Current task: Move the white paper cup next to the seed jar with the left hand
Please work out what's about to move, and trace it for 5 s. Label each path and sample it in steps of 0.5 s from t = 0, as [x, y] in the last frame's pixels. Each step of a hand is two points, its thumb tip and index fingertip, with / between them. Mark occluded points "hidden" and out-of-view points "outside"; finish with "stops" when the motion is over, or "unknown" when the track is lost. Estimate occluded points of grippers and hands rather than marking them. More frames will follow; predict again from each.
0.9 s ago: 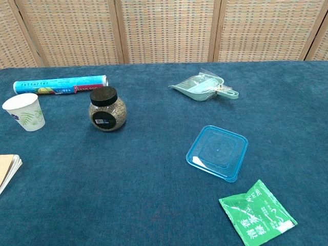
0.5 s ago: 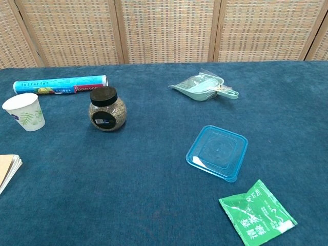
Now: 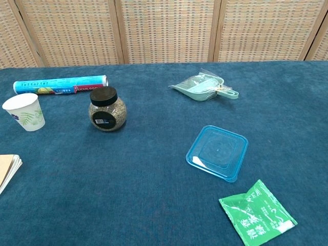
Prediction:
white paper cup with leaf print: [25, 112] [25, 112] [25, 112] [25, 112] [25, 112] [24, 112] [25, 106] [53, 102] [62, 104] [66, 109] [69, 112]
left robot hand: outside outside outside [7, 105]/[21, 71] [18, 116]/[34, 88] [18, 118]/[30, 95] [19, 111]/[28, 89] [47, 109]/[56, 84] [56, 111]/[66, 86] [62, 109]/[75, 77] [52, 94]/[63, 52]

